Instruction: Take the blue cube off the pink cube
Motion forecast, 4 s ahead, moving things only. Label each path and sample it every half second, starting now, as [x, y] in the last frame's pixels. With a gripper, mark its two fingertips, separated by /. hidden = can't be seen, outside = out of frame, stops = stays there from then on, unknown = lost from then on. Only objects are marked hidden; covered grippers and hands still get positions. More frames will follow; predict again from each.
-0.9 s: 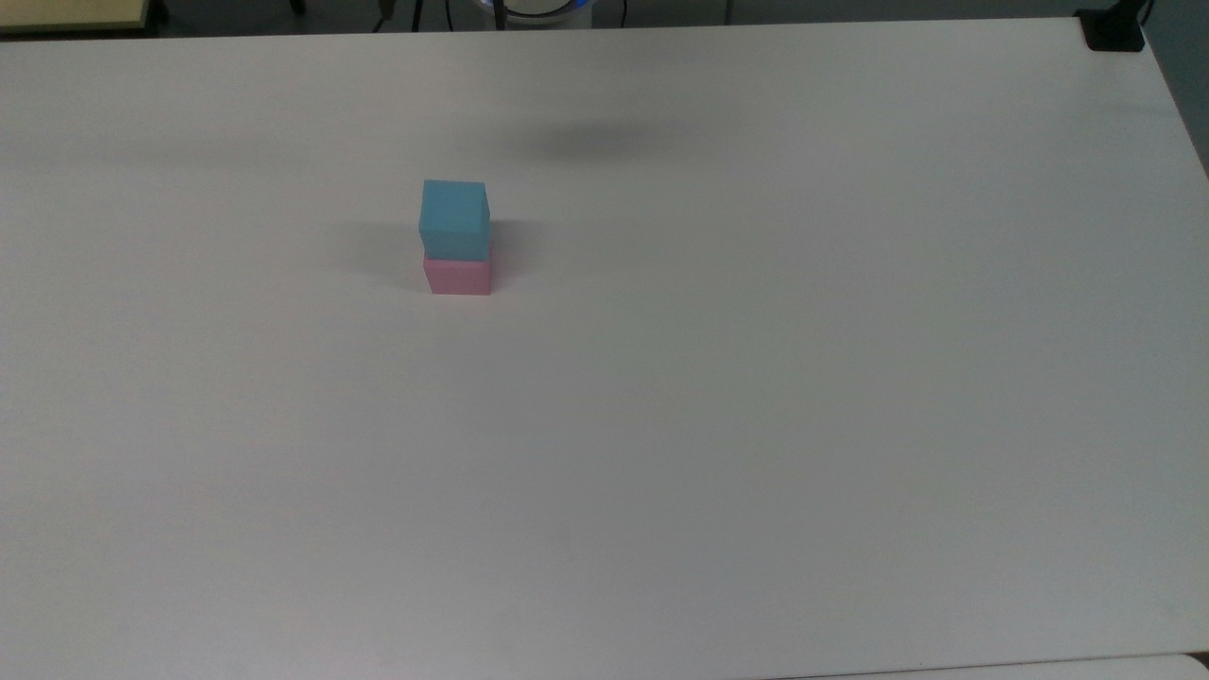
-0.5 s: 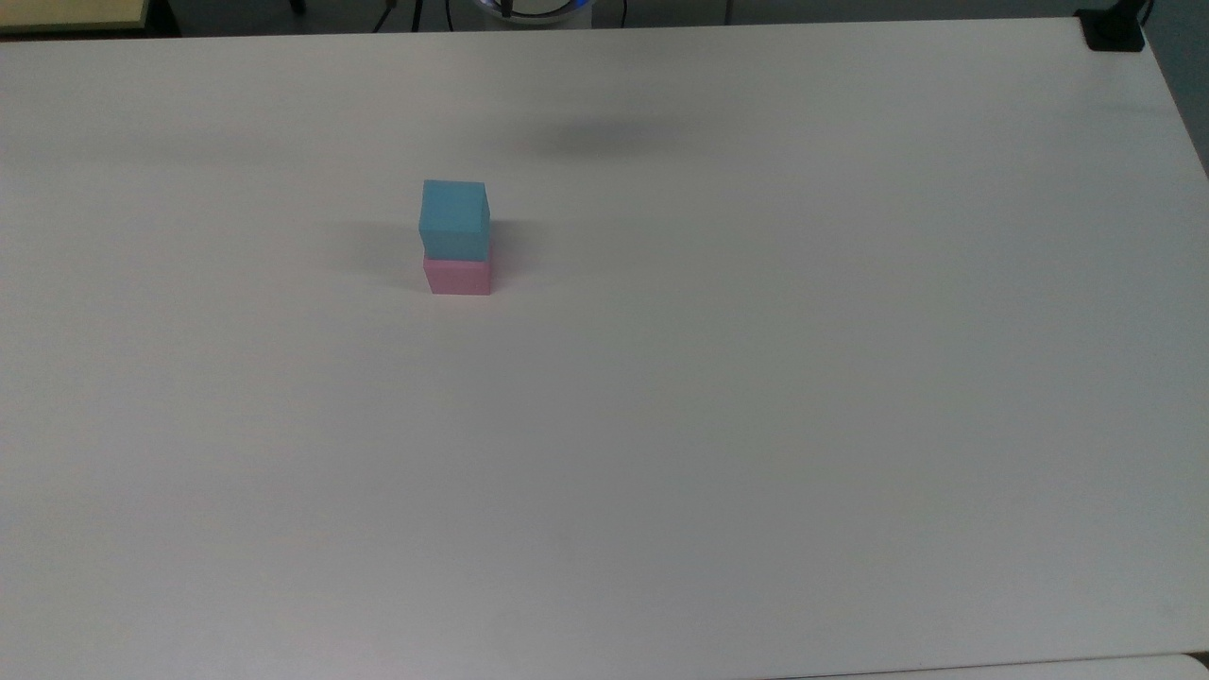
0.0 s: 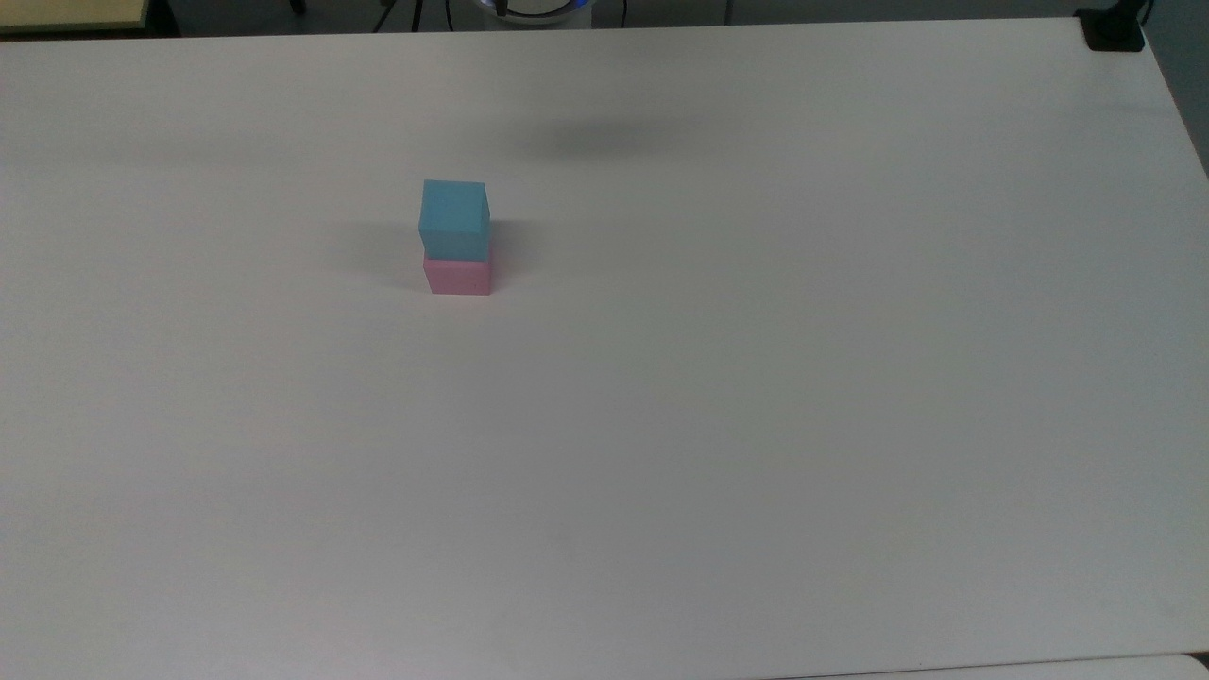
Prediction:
blue cube: [455, 221] [455, 221] [455, 221] [455, 221] [455, 221] [462, 221] [553, 221] [644, 237] [673, 257]
black robot gripper: [383, 4]/[501, 15] [381, 30]/[498, 41] [381, 84]/[494, 94] [386, 165]/[489, 169] [400, 206]/[492, 205] [423, 217]/[497, 216] [521, 218]/[584, 216] [611, 237]/[676, 233] [638, 259]/[707, 255]

